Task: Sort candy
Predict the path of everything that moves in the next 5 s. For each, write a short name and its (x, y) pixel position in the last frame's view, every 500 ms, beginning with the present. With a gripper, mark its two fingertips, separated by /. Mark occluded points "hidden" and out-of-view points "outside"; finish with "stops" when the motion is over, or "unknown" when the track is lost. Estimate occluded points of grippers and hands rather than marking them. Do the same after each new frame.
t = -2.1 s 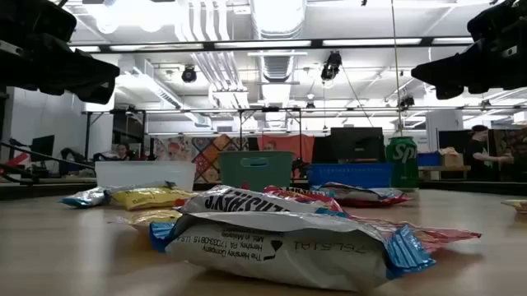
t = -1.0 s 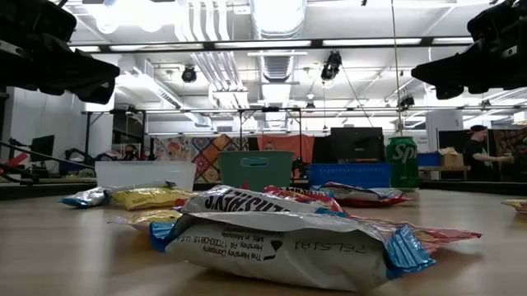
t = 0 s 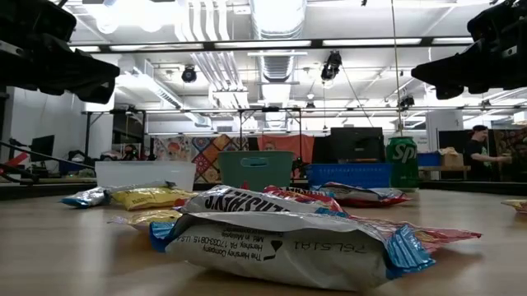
white and blue Hershey's bar 1: (86, 197) (86, 197) (86, 197) (86, 197) (86, 197) (87, 197) (87, 197) (79, 189) (91, 158) (144, 109) (200, 86)
robot's left gripper: (116, 73)/(116, 73) outside outside (154, 105)/(154, 105) (119, 159)/(121, 158) (85, 179)/(96, 184) (86, 195)/(95, 202) (74, 197)/(74, 197) (77, 166)/(77, 166) (169, 82)/(169, 82) (196, 91)/(196, 91)
robot's right gripper: (416, 80)/(413, 82) (409, 78)/(407, 80) (409, 77)/(407, 82) (409, 77)/(407, 82) (409, 77)/(407, 82) (409, 76)/(408, 81) (410, 75)/(408, 81) (410, 75)/(408, 81) (410, 75)/(408, 81) (410, 75)/(408, 81) (406, 81)/(405, 86)

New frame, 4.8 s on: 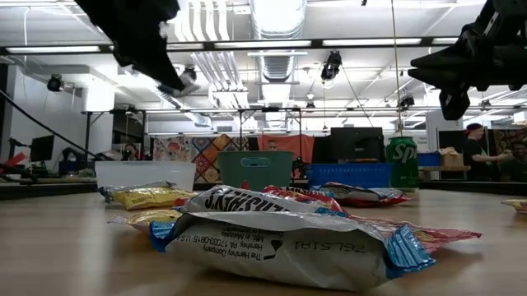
white and blue Hershey's bar 1: (179, 86) (231, 87) hidden hidden hidden hidden hidden hidden hidden hidden hidden
red candy packet 1: (372, 199) (372, 199) (372, 199) (372, 199) (372, 199) (372, 199) (372, 199) (373, 200) (367, 198) (361, 179) (378, 188)
red candy packet 2: (333, 193) (333, 193) (333, 193) (333, 193) (333, 193) (333, 193) (333, 193) (333, 193) (331, 193) (324, 183) (327, 187)
robot's left gripper: (180, 91)/(180, 91) (237, 90)/(237, 90) (251, 142)/(252, 142) (254, 127)/(259, 126) (255, 55)/(255, 47) (220, 43)/(219, 33) (202, 71)/(202, 64) (204, 73)/(204, 67) (205, 74)/(206, 68) (205, 63)/(206, 56) (198, 28)/(198, 20)
robot's right gripper: (410, 75)/(408, 81) (405, 83)/(405, 88) (405, 83)/(405, 88) (405, 68)/(404, 78) (401, 76)/(402, 85) (397, 114)/(402, 119) (394, 161)/(406, 168) (375, 195)/(389, 200) (375, 203)/(380, 205) (361, 166)/(361, 166) (344, 128)/(344, 128)

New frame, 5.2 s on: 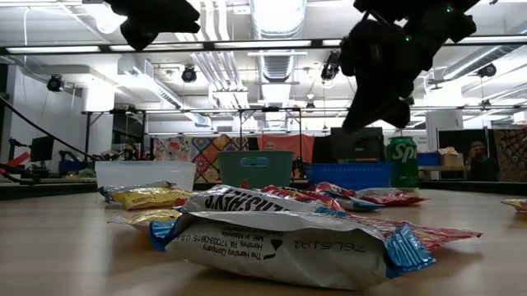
red candy packet 1: (390, 199) (390, 199) (391, 199) (391, 195) (392, 191) (353, 106) (334, 119) (339, 150) hidden hidden hidden
robot's left gripper: (197, 28)/(197, 19) (198, 38)/(198, 30) (198, 38)/(198, 30) (199, 37)/(199, 29) (200, 34)/(200, 26) (197, 39)/(198, 31) (171, 66)/(172, 58) (154, 81)/(155, 74) (152, 83)/(153, 76) (124, 127)/(121, 126) (110, 162)/(104, 171)
robot's right gripper: (347, 130)/(347, 130) (383, 153)/(379, 154) (406, 195)/(391, 190) (411, 215)/(404, 212) (402, 190)/(401, 190) (358, 112)/(358, 112) (341, 124)/(341, 124) (342, 151)/(343, 151) (335, 141)/(338, 141) (330, 119)/(331, 121) (348, 97)/(348, 100)

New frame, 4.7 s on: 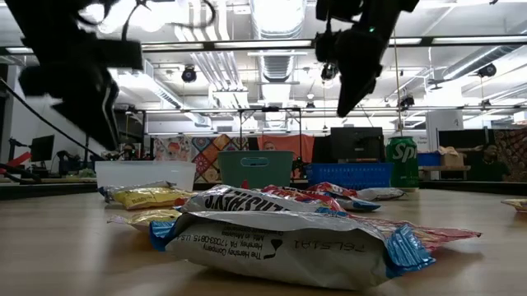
robot's left gripper: (116, 146)/(112, 151) (108, 167)/(101, 176) (99, 189)/(91, 198) (117, 175)/(111, 181) (119, 186)/(114, 193) (115, 191)/(113, 196) (113, 188)/(113, 188) (126, 151)/(126, 151) (119, 177)/(112, 185) (121, 194)/(116, 201) (119, 192)/(119, 192)
robot's right gripper: (342, 111)/(343, 114) (350, 97)/(351, 100) (354, 103)/(355, 107) (349, 101)/(350, 105) (344, 99)/(344, 102) (344, 99)/(344, 102) (344, 99)/(344, 102) (347, 96)/(346, 100) stops

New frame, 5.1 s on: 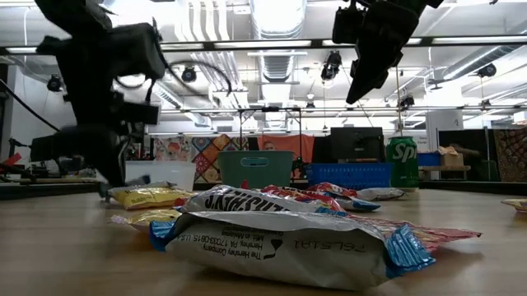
white and blue Hershey's bar 2: (124, 187) (158, 104) (164, 110) (177, 107) (222, 112) hidden hidden hidden hidden hidden hidden
robot's left gripper: (122, 185)/(121, 185) (155, 105)/(155, 105) (162, 110)/(162, 110) (164, 111)/(164, 111) (234, 100)/(234, 100) (251, 133)/(252, 133) (244, 118)/(248, 117) (244, 83)/(247, 81) (253, 72)/(255, 69) (257, 59)/(257, 54) (256, 52)/(256, 45)
robot's right gripper: (351, 96)/(350, 101) (352, 97)/(350, 102) (343, 106)/(341, 107) (340, 117)/(341, 119) (328, 111)/(330, 115) (327, 111)/(330, 115) (330, 97)/(332, 106) (430, 100)/(438, 108) (525, 106)/outside outside (524, 151)/outside

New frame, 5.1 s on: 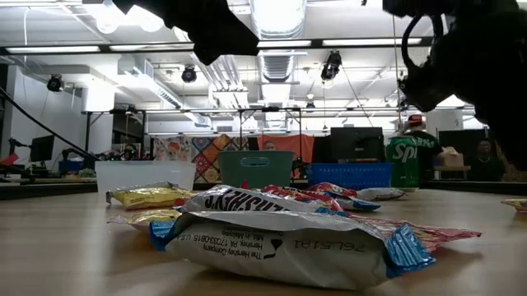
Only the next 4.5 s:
yellow and pink candy packet: (520, 206) (522, 213) (471, 173) (365, 90) (283, 27) (263, 31) (252, 44) (167, 120) (164, 131) (158, 143)
robot's left gripper: (255, 51)/(256, 45) (255, 52)/(255, 45) (253, 55)/(253, 49) (258, 52)/(257, 45) (261, 28)/(260, 7) (259, 29)/(261, 18) (249, 54)/(249, 54) (164, 124)/(164, 124) (160, 131)/(160, 131) (152, 142)/(152, 142)
robot's right gripper: (525, 160)/outside outside (467, 193)/(467, 193) (327, 69)/(327, 69) (268, 3)/(268, 4) (259, 3)/(259, 4) (261, 10)/(268, 21) (283, 61)/(293, 70) (298, 88)/(302, 93) (302, 94)/(305, 99)

